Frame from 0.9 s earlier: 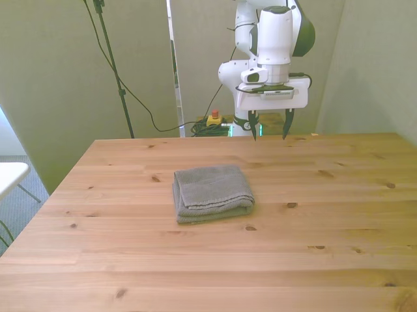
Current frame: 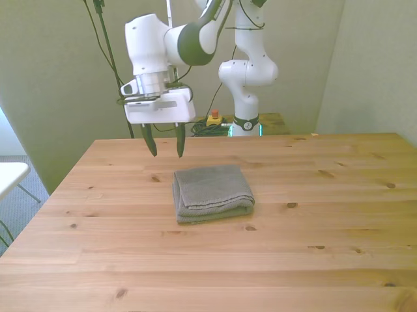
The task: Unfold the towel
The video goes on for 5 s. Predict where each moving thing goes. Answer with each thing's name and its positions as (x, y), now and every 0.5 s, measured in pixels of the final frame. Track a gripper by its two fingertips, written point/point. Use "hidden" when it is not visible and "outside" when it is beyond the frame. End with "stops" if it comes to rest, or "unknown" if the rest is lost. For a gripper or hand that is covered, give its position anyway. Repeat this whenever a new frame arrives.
gray towel: (212, 194) (212, 194) (212, 194) (212, 194) (212, 194) (214, 193) (218, 191) (230, 190) (252, 190) (260, 196) (262, 198)
gripper: (155, 155)/(178, 156) (165, 168)/(187, 166) (177, 175)/(199, 169) (174, 174)/(191, 169) (176, 175)/(185, 173) (182, 171)/(183, 171) (224, 152)/(224, 152) (276, 151)/(276, 151) (312, 158)/(312, 158) (324, 157)/(324, 157) (317, 154)/(322, 146)

